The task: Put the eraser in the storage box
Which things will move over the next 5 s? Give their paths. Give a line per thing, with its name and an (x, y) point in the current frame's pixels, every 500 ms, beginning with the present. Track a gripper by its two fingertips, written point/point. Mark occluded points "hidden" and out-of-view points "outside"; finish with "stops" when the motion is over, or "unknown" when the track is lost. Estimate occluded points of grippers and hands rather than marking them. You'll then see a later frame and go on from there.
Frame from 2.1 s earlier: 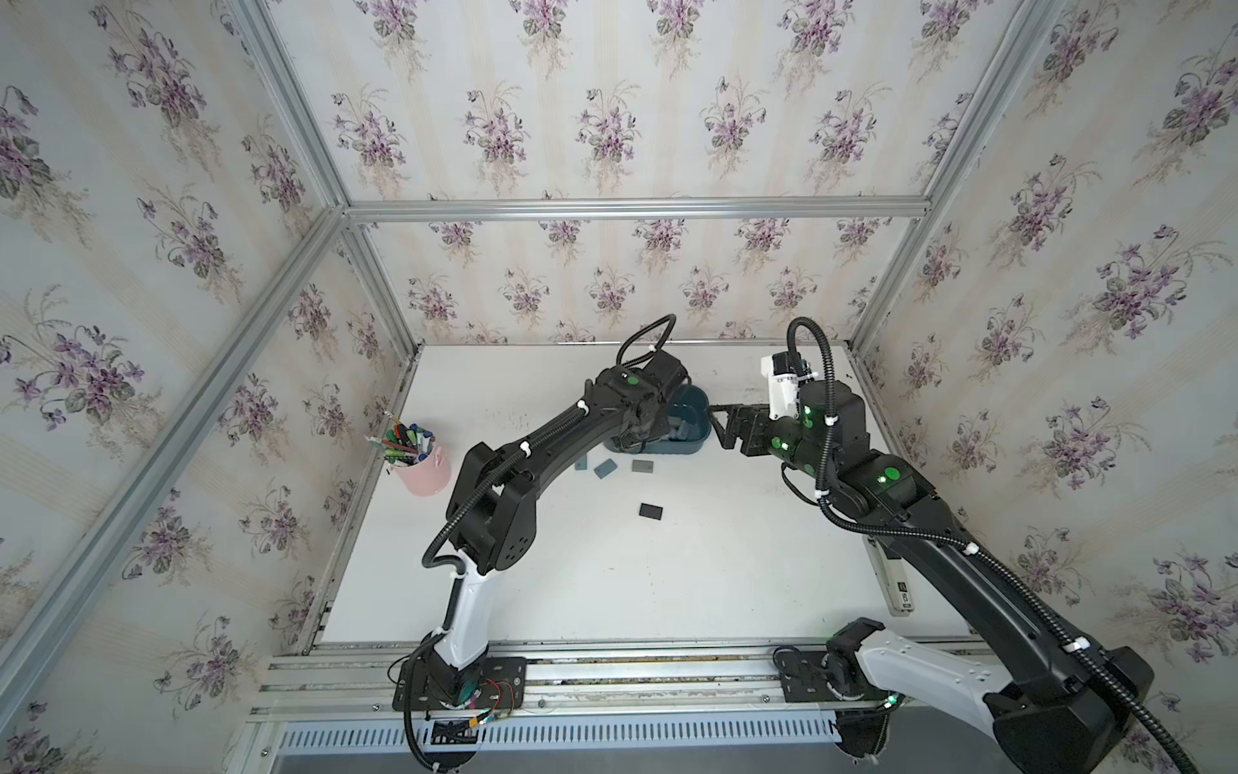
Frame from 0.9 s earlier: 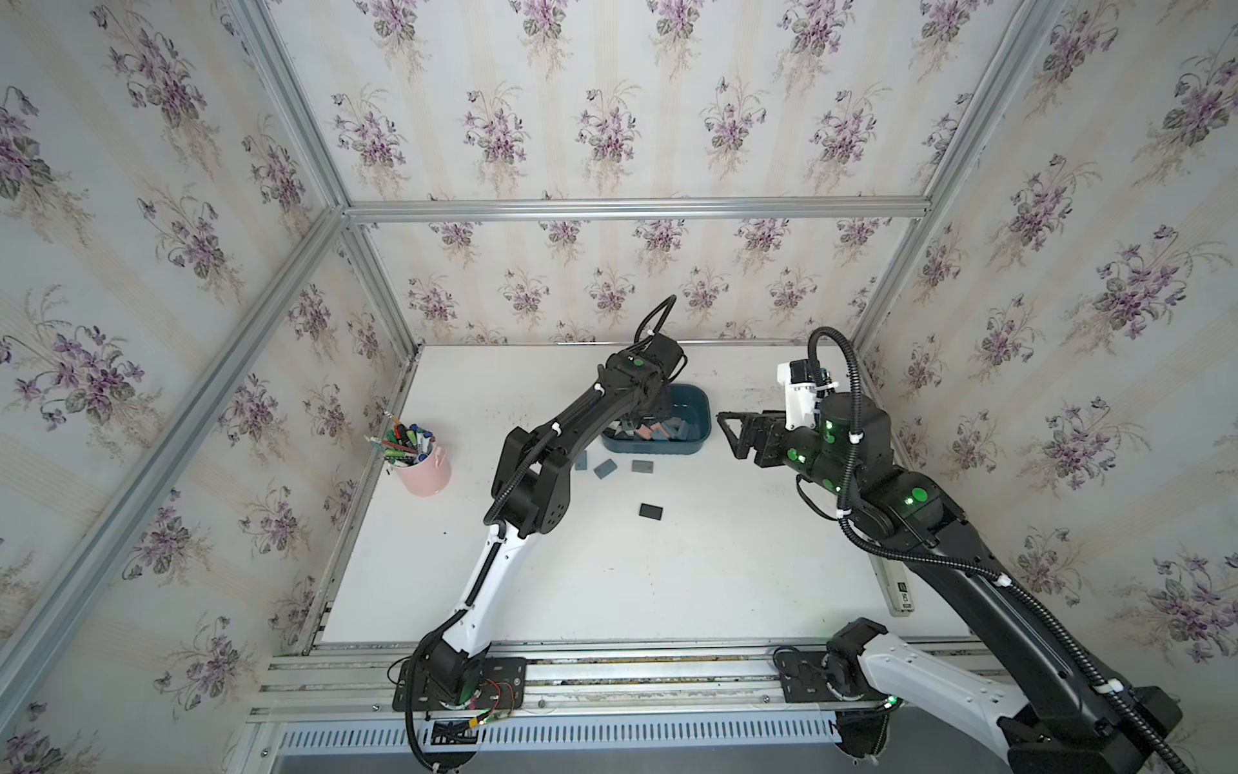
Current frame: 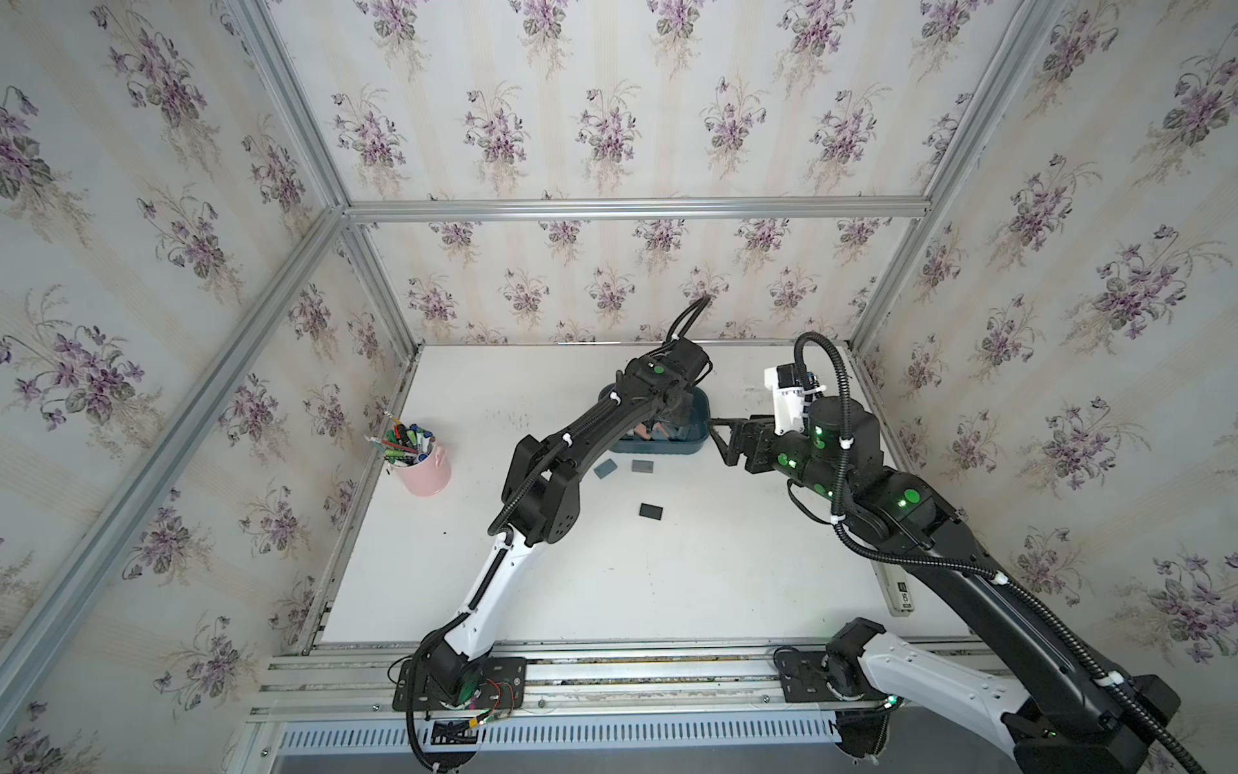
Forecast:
left gripper: (646, 420)/(683, 424) (600, 391)/(638, 391) (547, 432)/(594, 414) (527, 464)/(578, 439) (508, 491)/(565, 460) stops
right gripper: (710, 422)/(727, 462) (702, 453)/(722, 490) (654, 497)/(667, 524) (642, 498)/(655, 525) (633, 500)/(645, 527) (636, 505)/(648, 534) (633, 506)/(649, 535) (625, 512)/(639, 541) (621, 507)/(631, 535) (626, 507)/(638, 534) (639, 458)/(646, 481)

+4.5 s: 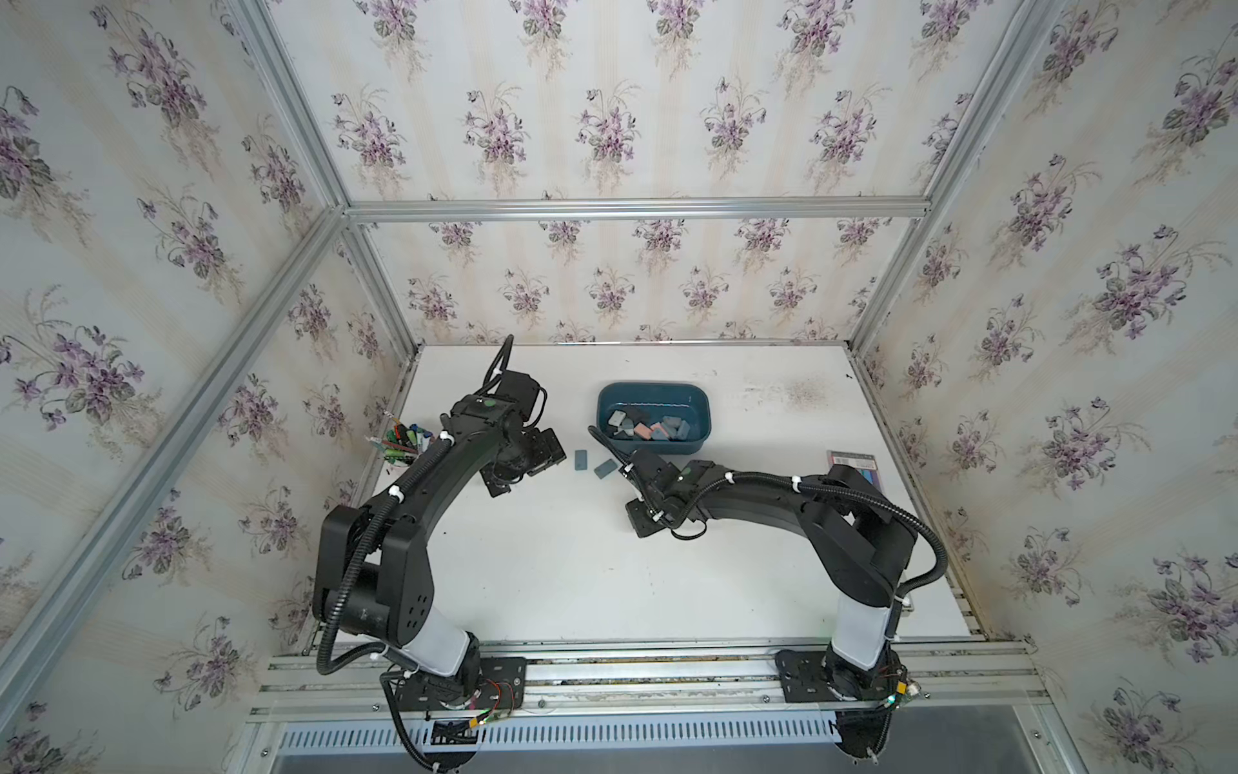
blue eraser: (580, 461) (580, 461) (580, 461) (580, 461) (580, 461) (580, 461) (580, 461) (578, 461) (577, 457) (571, 437) hidden
left gripper: (501, 491)/(563, 459) (505, 490)/(566, 459) (509, 490)/(569, 459) (517, 480)/(575, 452) (535, 466)/(590, 446) (550, 460)/(598, 448) (557, 462)/(600, 457) (565, 460)/(592, 458) (565, 456)/(589, 454) (566, 434)/(591, 432) (619, 414)/(645, 414)
right gripper: (627, 507)/(638, 534) (640, 454)/(647, 477) (646, 412)/(651, 432) (651, 393)/(655, 422) (665, 381)/(668, 414) (674, 384)/(681, 416) (679, 389)/(689, 422) (679, 395)/(689, 426) (677, 400)/(689, 433) (678, 422)/(690, 454) (689, 426)/(703, 461)

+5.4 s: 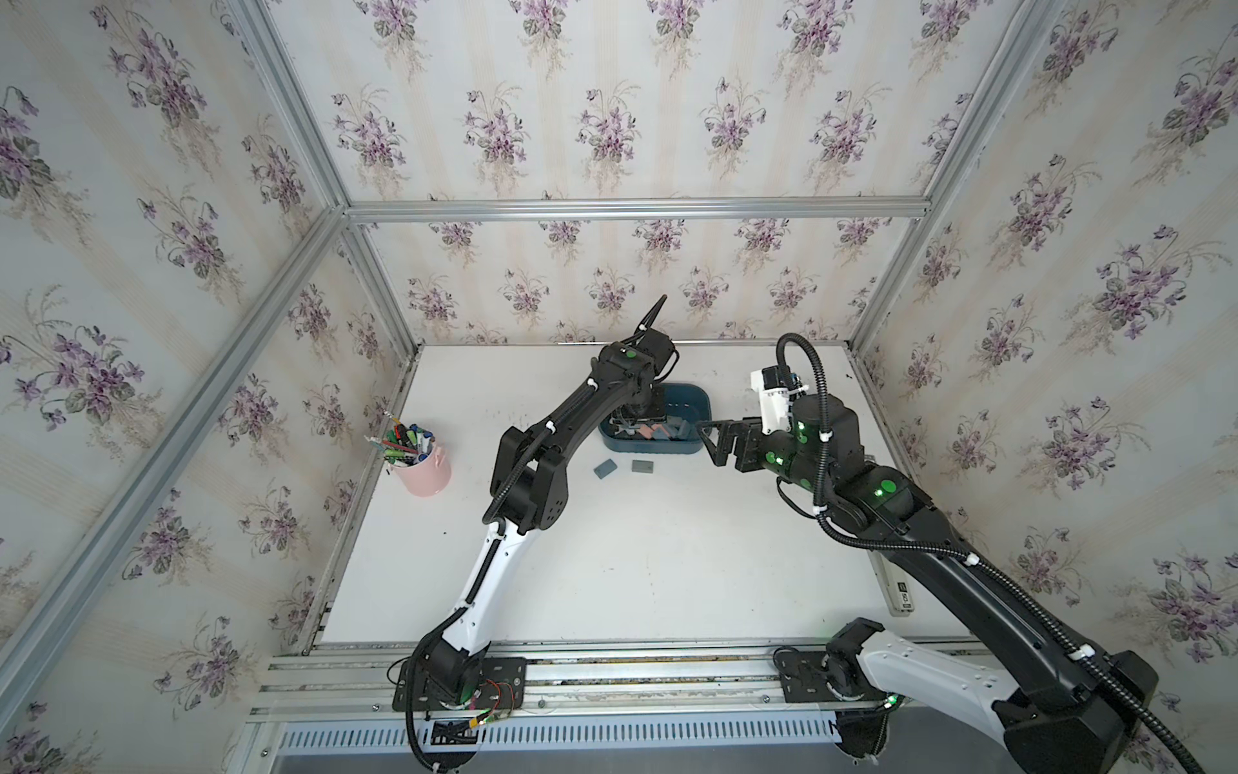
left gripper: (629, 424)/(654, 424) (627, 422)/(667, 424) (612, 382)/(655, 380) (563, 410)/(607, 404) (536, 459)/(586, 447) (521, 469)/(572, 456) stops
right gripper: (698, 426)/(716, 464) (698, 432)/(716, 470) (698, 436)/(716, 473) (652, 470)/(663, 497) (629, 472)/(638, 495) (614, 465)/(626, 488) (613, 468)/(621, 493) (618, 462)/(623, 487) (625, 465)/(629, 490) stops

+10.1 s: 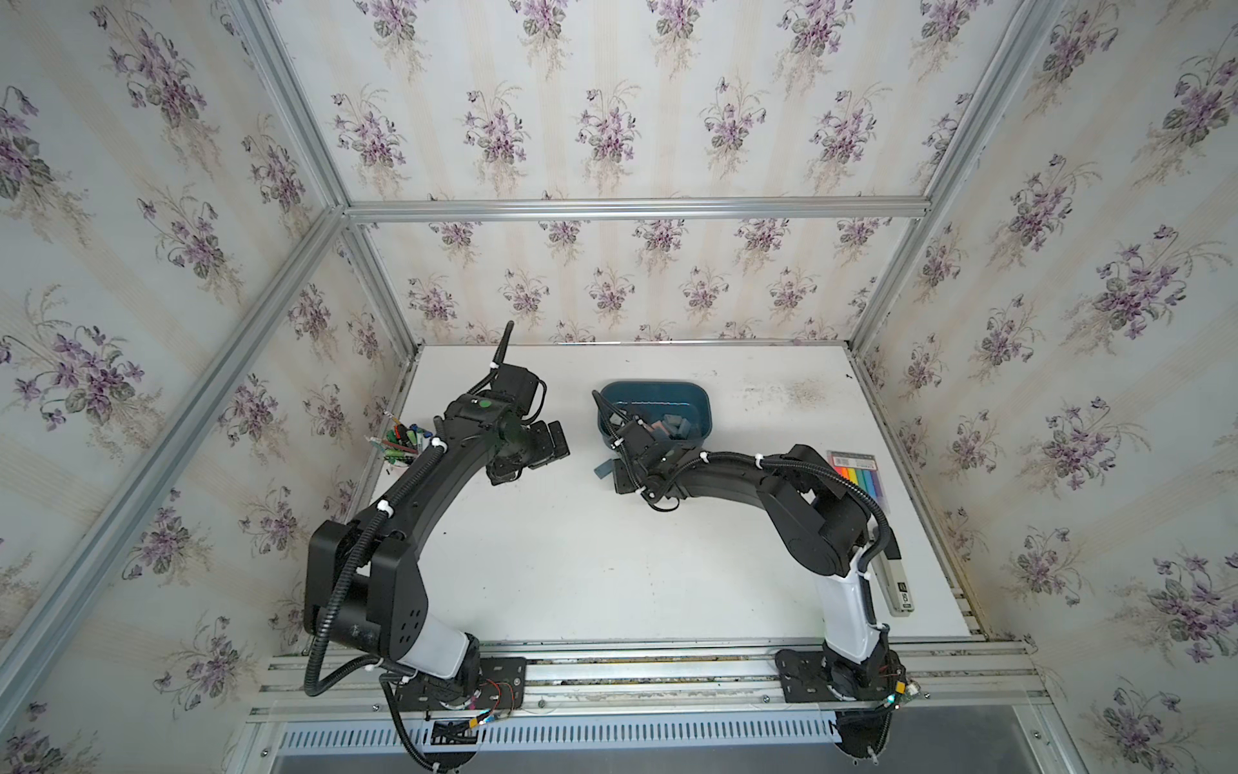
left gripper: (507, 480)/(567, 455) (507, 480)/(565, 453) (507, 480)/(565, 453) (507, 480)/(565, 454) (507, 482)/(567, 457) (513, 486)/(573, 461) (517, 485)/(579, 462) (528, 475)/(589, 459) (540, 464)/(598, 459) (555, 465)/(609, 471) (572, 467)/(621, 483)
right gripper: (615, 466)/(619, 491) (615, 465)/(619, 488) (617, 464)/(621, 488) (621, 463)/(626, 488) (627, 426)/(633, 450) (631, 410)/(636, 432) (628, 408)/(634, 432) (640, 396)/(643, 425) (669, 387)/(672, 420) (687, 392)/(695, 426) (695, 393)/(705, 430)

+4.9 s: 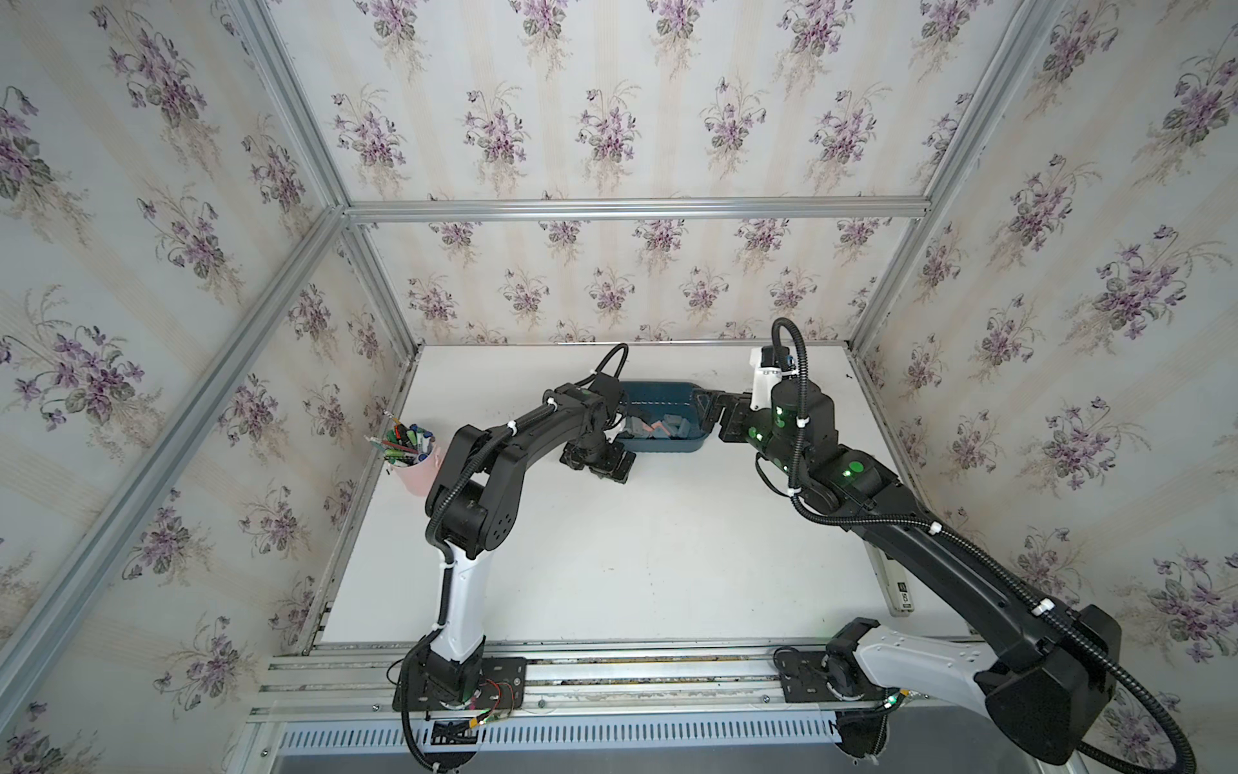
left gripper: (571, 466)/(621, 482) (576, 470)/(621, 488) (586, 470)/(617, 484) (589, 471)/(617, 484) (582, 468)/(619, 486) (588, 468)/(627, 486) stops

